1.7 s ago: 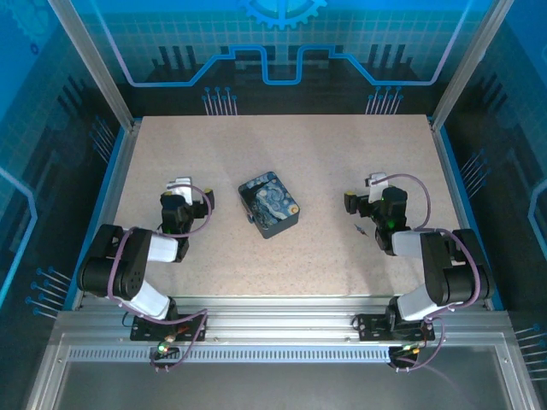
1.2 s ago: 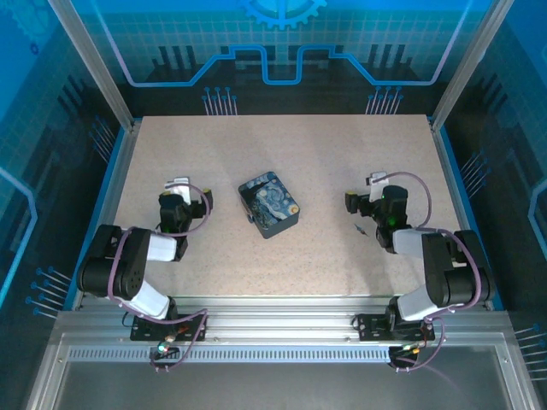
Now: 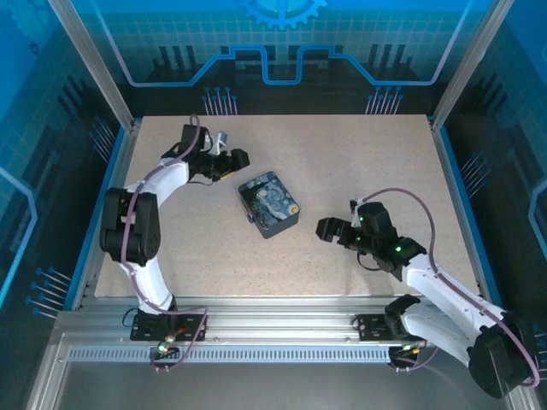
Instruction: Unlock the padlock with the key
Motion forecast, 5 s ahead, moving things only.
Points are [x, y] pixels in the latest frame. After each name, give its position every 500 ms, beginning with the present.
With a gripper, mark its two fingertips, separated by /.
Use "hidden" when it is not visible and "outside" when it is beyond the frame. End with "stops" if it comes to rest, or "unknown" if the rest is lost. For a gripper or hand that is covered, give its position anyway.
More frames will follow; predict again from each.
blue Starry Night tin box: [268, 205] [270, 209] [270, 212] [271, 210] [279, 198] [285, 190] stops
small blue padlock: [250, 219] [254, 225] [257, 231] [264, 230] [278, 220] [285, 212] stops
robot's left gripper: [233, 171]/[249, 163] [247, 181]/[260, 175] [242, 200]/[255, 194] [238, 205]/[248, 200] [250, 203]/[259, 199] [258, 193]/[267, 188] [259, 193]/[270, 188] [252, 191]/[272, 183] [243, 223]/[263, 214] [259, 239]/[280, 239] [259, 239]/[280, 239]
robot's right gripper: [320, 226]/[342, 232] [304, 241]/[327, 247] [281, 229]/[300, 234] [278, 220]/[293, 224] [292, 199]/[305, 202] [299, 188]/[312, 192] [300, 187]/[315, 191] [302, 186]/[321, 192] [335, 202]/[354, 207] [361, 227]/[373, 231] [360, 232]/[369, 235]

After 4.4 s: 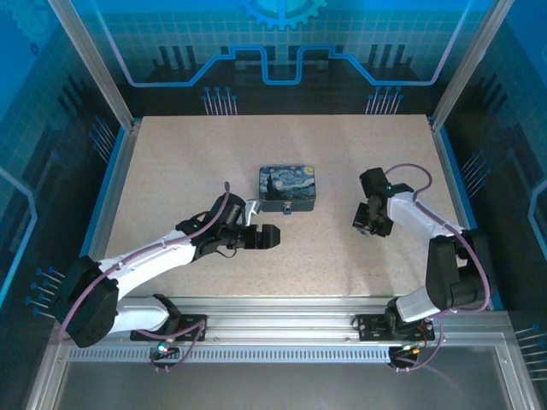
small silver keys on a ring: [361, 230] [361, 230] [361, 230] [361, 228] [360, 212] [339, 187] [309, 175] [297, 173] stops
robot's left gripper: [259, 238]/[280, 238] [259, 239]/[280, 239] [258, 239]/[279, 239] [257, 241]/[278, 241] [257, 238]/[278, 238] [266, 200]/[285, 198] [280, 173]/[292, 174] [292, 170]/[295, 174] [297, 174]/[299, 176] stops
robot's right gripper: [361, 225]/[374, 230] [360, 231]/[369, 234] [358, 228]/[367, 231] [361, 228]/[362, 228] [360, 213]/[361, 213] [344, 177]/[344, 177] [307, 174]/[307, 174] [298, 170]/[299, 170] stops

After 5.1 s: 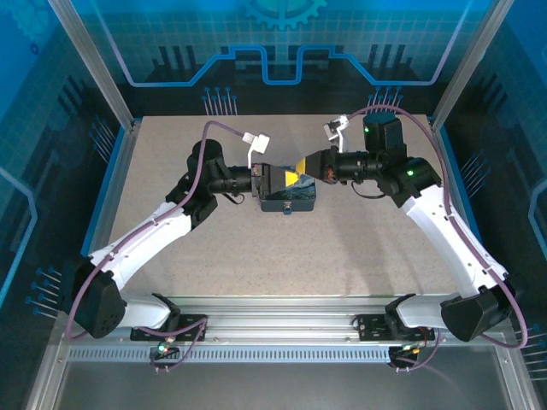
small silver keys on a ring: [298, 173] [298, 179] [297, 181] [295, 188] [293, 194] [292, 195] [291, 196] [291, 189] [293, 176] [294, 163] [295, 156]
robot's left gripper: [296, 177]/[296, 177] [294, 180]/[294, 181] [292, 183]/[292, 184] [290, 187]/[290, 187] [290, 195]/[290, 195] [290, 195]/[290, 195] [288, 196]/[288, 196] [276, 183]/[280, 185] [270, 172]/[279, 166] [279, 161]/[285, 145] [289, 156]/[291, 142]
robot's right gripper: [298, 168]/[299, 168] [300, 170]/[300, 170] [300, 174]/[301, 174] [306, 179]/[310, 180] [299, 185]/[302, 185] [291, 195]/[292, 194] [293, 195]/[293, 194] [297, 193]/[297, 193] [299, 188]/[299, 187] [296, 170]/[296, 170] [292, 159]/[293, 159]

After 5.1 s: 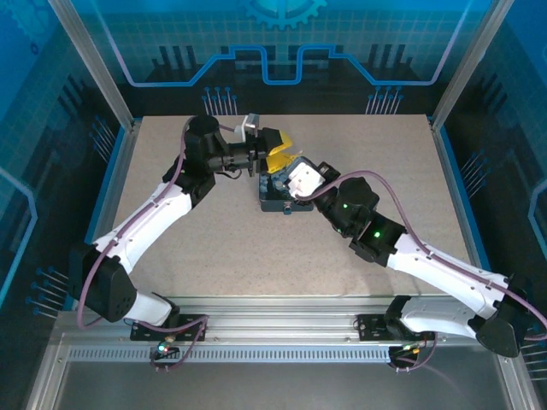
small silver keys on a ring: [295, 155] [296, 155] [295, 156] [284, 162] [276, 168] [283, 169] [281, 166] [279, 163] [279, 163] [283, 165] [285, 167]
robot's left gripper: [290, 156]/[292, 143] [291, 156]/[292, 149] [292, 155]/[292, 155] [283, 154]/[283, 154] [275, 161]/[275, 161] [282, 160]/[282, 160] [280, 158]/[280, 158] [278, 156]/[278, 156] [278, 153]/[278, 153] [266, 149]/[270, 146] [276, 156]/[279, 153]
robot's right gripper: [292, 159]/[292, 158] [292, 156]/[293, 156] [291, 163]/[297, 157] [312, 172]/[330, 160] [303, 171]/[312, 171] [291, 163]/[292, 165] [283, 163]/[283, 164] [282, 164]/[282, 164] [280, 162]/[280, 162] [289, 162]/[289, 162] [290, 173]/[290, 173]

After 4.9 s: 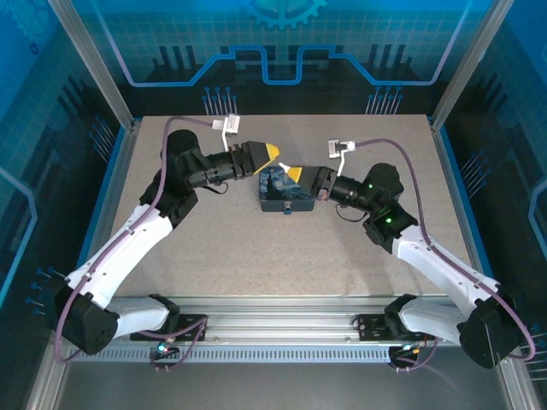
small silver keys on a ring: [285, 167] [284, 167] [282, 167] [283, 166] [283, 165] [283, 166] [288, 168] [301, 155] [299, 141] [294, 140] [294, 146]
robot's left gripper: [274, 155]/[278, 151] [279, 162]/[282, 159] [281, 161]/[281, 161] [282, 161]/[282, 161] [283, 162]/[283, 162] [282, 161]/[282, 161] [276, 162]/[283, 157] [267, 192]/[284, 187] [267, 217]/[288, 221] [276, 215]/[297, 223] [284, 208]/[306, 218]
robot's right gripper: [291, 171]/[291, 171] [288, 170]/[289, 170] [288, 170]/[288, 170] [288, 169]/[289, 169] [288, 168]/[289, 168] [288, 168]/[288, 168] [294, 170]/[294, 170] [309, 158]/[310, 158] [301, 143]/[301, 143] [295, 139]/[295, 139] [296, 147]/[296, 147]

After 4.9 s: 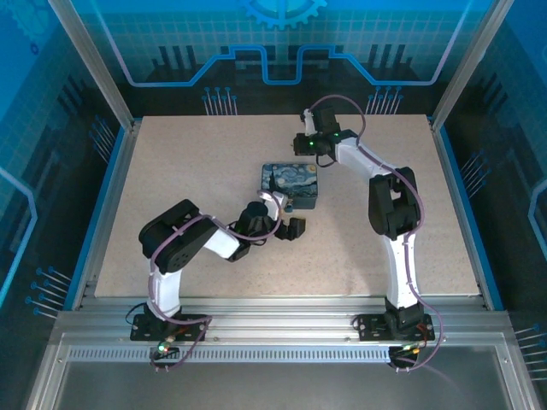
blue Starry Night tin box: [290, 186] [292, 183] [293, 181] [295, 183] [299, 186] [301, 189] [302, 191] [303, 194] stops
small blue padlock: [289, 208] [289, 205] [290, 203] [293, 204] [299, 207] [302, 210] [303, 213] [304, 215] [303, 220] [304, 214] [306, 208]
small silver keys on a ring: [294, 145] [294, 151] [293, 153] [293, 154] [292, 156] [289, 161] [289, 162] [288, 164] [297, 162] [309, 186] [321, 210]
robot's left gripper: [283, 210]/[304, 220] [292, 207]/[311, 216] [290, 201]/[306, 206] [293, 203]/[304, 207] [297, 207]/[305, 209] [300, 211]/[308, 213] [302, 214]/[309, 216] [304, 217]/[307, 217] [300, 218]/[301, 218] [302, 206]/[303, 206] [301, 213]/[302, 212]
robot's right gripper: [296, 146]/[296, 146] [295, 155]/[296, 155] [294, 154]/[294, 154] [293, 154]/[294, 154] [293, 156]/[294, 156] [290, 160]/[291, 160] [290, 162]/[291, 162] [290, 165]/[290, 165] [299, 162]/[299, 162] [321, 182]/[322, 182] [330, 208]/[330, 208]

